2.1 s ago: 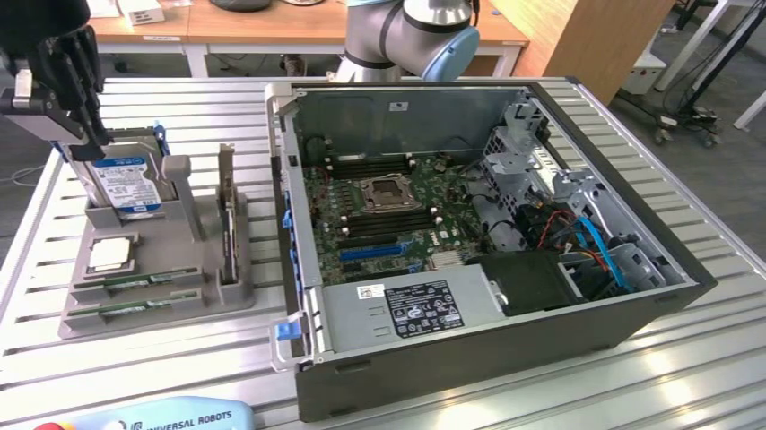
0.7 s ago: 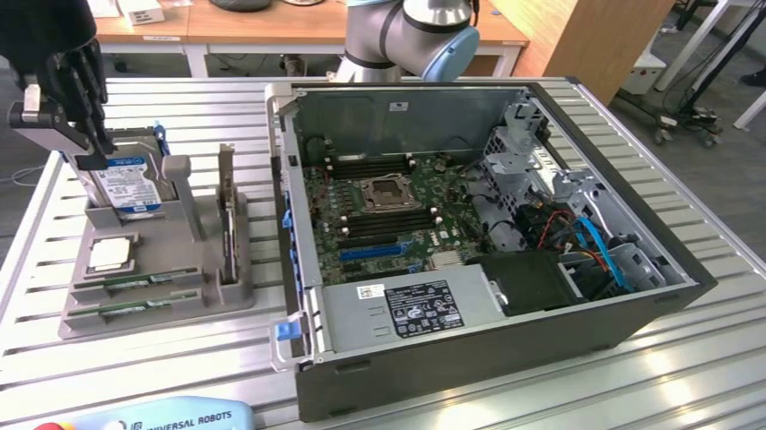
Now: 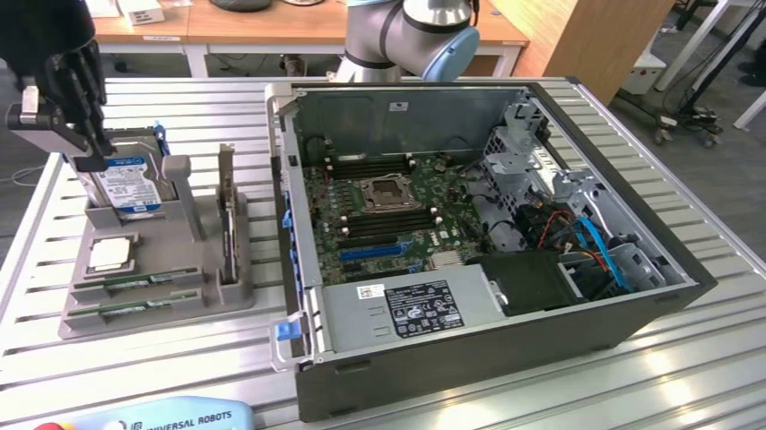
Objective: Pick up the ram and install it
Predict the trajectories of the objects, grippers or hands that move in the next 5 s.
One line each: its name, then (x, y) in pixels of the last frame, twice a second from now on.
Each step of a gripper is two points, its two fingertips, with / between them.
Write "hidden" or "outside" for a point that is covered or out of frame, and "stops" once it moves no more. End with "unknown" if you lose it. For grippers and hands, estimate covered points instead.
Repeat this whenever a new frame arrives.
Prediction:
gripper: (100, 155)/(95, 168) (99, 156)/(94, 170) (99, 157)/(94, 170) (101, 161)/(96, 175) (103, 165)/(98, 178) (103, 165)/(98, 178) (103, 166)/(98, 180) stops

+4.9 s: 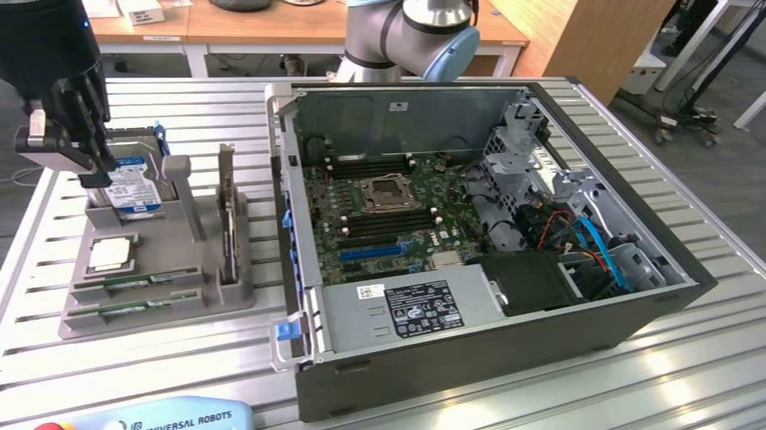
gripper: (104, 170)/(99, 184) (103, 173)/(98, 187) (102, 177)/(97, 191) (100, 181)/(95, 195) (99, 184)/(94, 199) (99, 185)/(93, 200) (99, 186)/(94, 201) (102, 191)/(97, 206) (104, 196)/(100, 210) stops

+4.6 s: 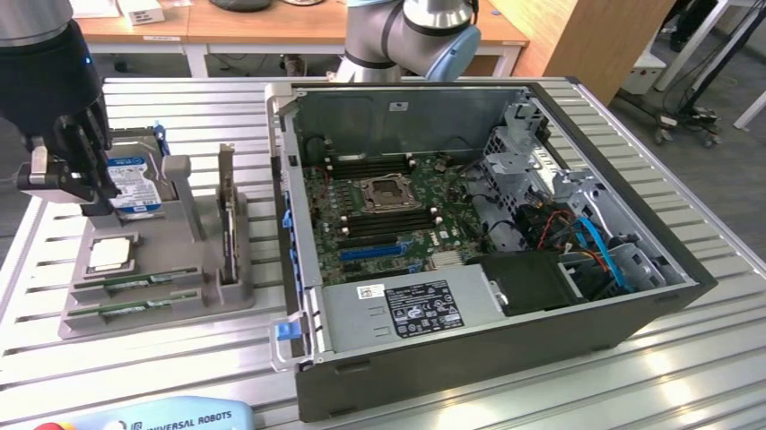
gripper: (105, 197)/(100, 212) (105, 199)/(100, 214) (104, 201)/(99, 216) (102, 204)/(97, 219) (101, 208)/(96, 223) (100, 211)/(95, 226) (102, 213)/(96, 229) (105, 219)/(100, 234) (107, 223)/(102, 238) stops

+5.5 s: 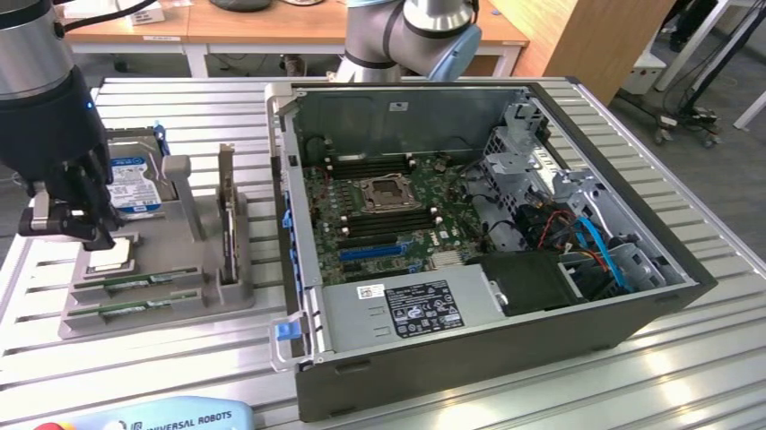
gripper: (107, 231)/(102, 246) (107, 232)/(102, 248) (109, 237)/(105, 253) (112, 241)/(108, 257) (114, 245)/(110, 261) (116, 248)/(112, 263) (117, 251)/(113, 266) stops

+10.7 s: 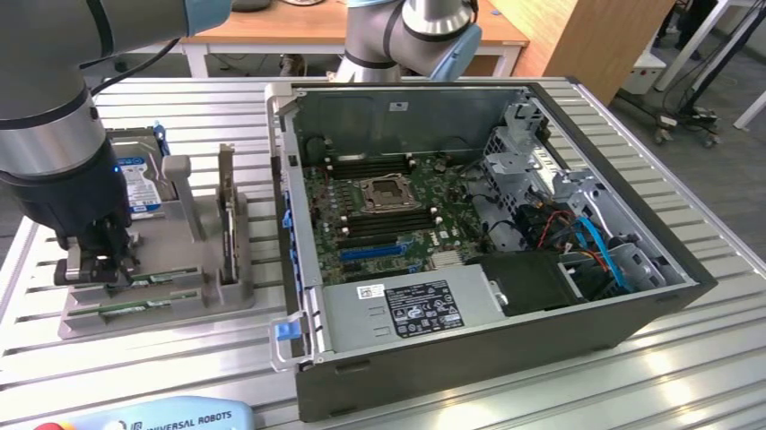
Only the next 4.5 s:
gripper: (125, 269)/(121, 284) (125, 269)/(121, 284) (126, 270)/(122, 286) (127, 273)/(123, 288) (128, 275)/(125, 290) (128, 275)/(125, 291) (127, 279)/(124, 294) (127, 279)/(124, 295) (129, 282)/(125, 297) (131, 285)/(127, 300)

